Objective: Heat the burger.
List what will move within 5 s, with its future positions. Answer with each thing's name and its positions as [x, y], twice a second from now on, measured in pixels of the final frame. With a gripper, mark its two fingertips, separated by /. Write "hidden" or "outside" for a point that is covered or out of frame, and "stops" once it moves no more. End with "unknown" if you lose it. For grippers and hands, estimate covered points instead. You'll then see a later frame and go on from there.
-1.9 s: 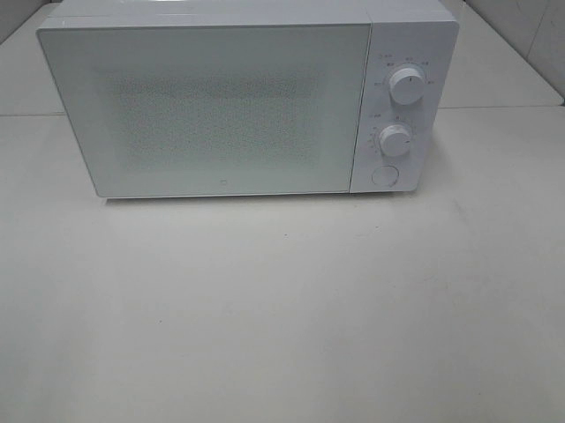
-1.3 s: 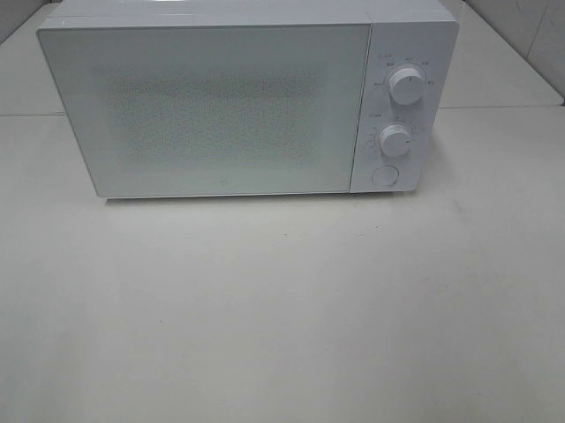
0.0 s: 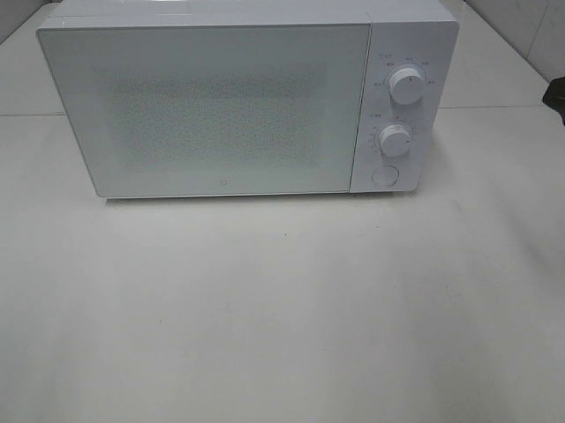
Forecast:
black robot gripper: [543, 97]/[545, 101] [441, 117]/[443, 122] [396, 139]/[398, 144] [397, 173]/[397, 180] [404, 183]/[404, 190] [394, 185]/[394, 192] [376, 180]/[376, 187] [379, 177]/[379, 184] [383, 174]/[383, 181] stops

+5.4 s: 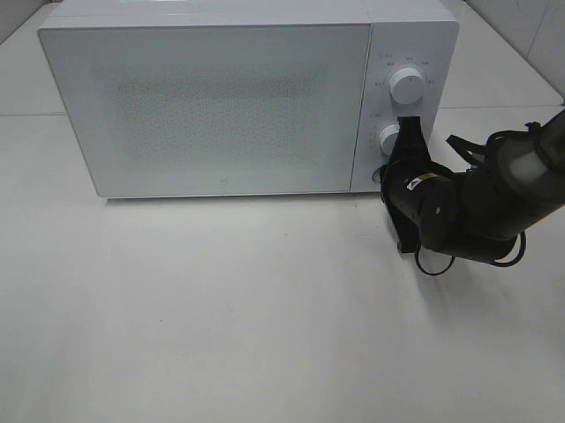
white microwave door: [215, 115] [209, 134] [175, 170] [146, 190] [135, 196] stops
black robot gripper: [382, 172]/[382, 179] [380, 170]/[380, 177] [379, 169]/[379, 176] [373, 169]/[373, 176] [366, 168]/[366, 175] [360, 167]/[363, 173] [367, 174]/[371, 178] [375, 209]/[375, 213] [392, 214]/[390, 222] [405, 206]/[405, 215] [406, 185]/[404, 212]

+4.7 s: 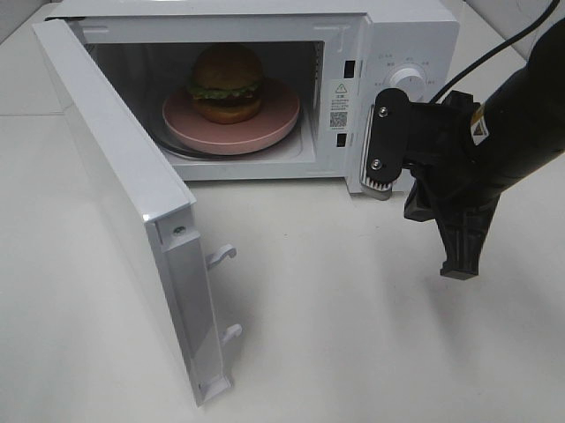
pink plate: [231, 115] [231, 115] [231, 115] [231, 115] [231, 115] [231, 115] [231, 115] [231, 115] [233, 116] [237, 118] [242, 120]
burger with lettuce: [227, 84] [227, 84] [227, 84] [227, 84] [227, 84] [227, 84] [227, 84] [227, 84] [230, 85] [238, 88] [246, 90]
black robot gripper: [406, 206]/[406, 217] [405, 170]/[402, 209] [361, 139]/[362, 198] [310, 114]/[317, 186] [279, 112]/[284, 176] [252, 113]/[254, 171] [240, 120]/[242, 174] [239, 123]/[241, 172] [238, 130]/[239, 171] [240, 136]/[241, 164] [242, 143]/[242, 156]

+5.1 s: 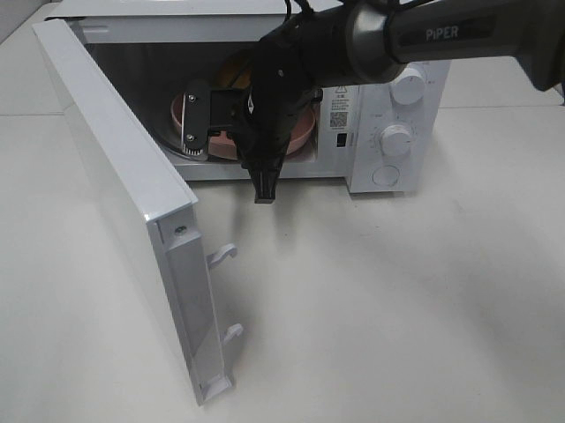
pink plate: [243, 121] [242, 131] [238, 140] [244, 144] [259, 146] [291, 151] [322, 154] [371, 159] [423, 163] [477, 166] [531, 169]
burger with lettuce: [248, 91] [245, 101] [239, 104] [245, 105] [259, 105] [293, 107] [326, 106] [375, 104] [405, 103] hidden hidden
black robot gripper: [243, 145]/[243, 154] [251, 155]/[251, 165] [260, 164]/[261, 174] [276, 167]/[278, 178] [299, 170]/[302, 181] [343, 179]/[346, 189] [385, 183]/[388, 193] [448, 187]/[451, 199] [486, 190]/[488, 203] outside outside

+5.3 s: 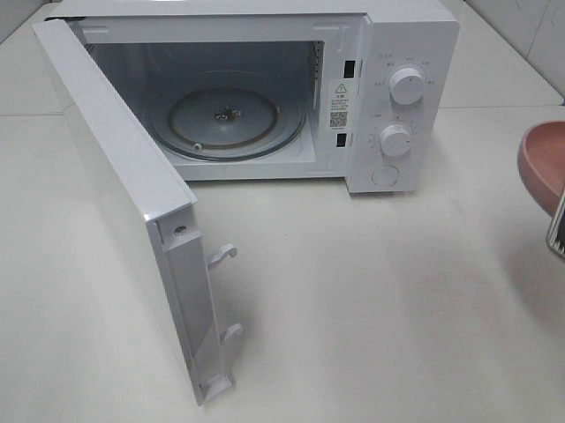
pink plate: [563, 171] hidden hidden hidden hidden hidden [561, 282] stops
black robot gripper: outside outside outside outside outside outside [534, 286]/[523, 301] [540, 256]/[512, 285] [503, 233]/[479, 249] [563, 272]/[552, 279] outside

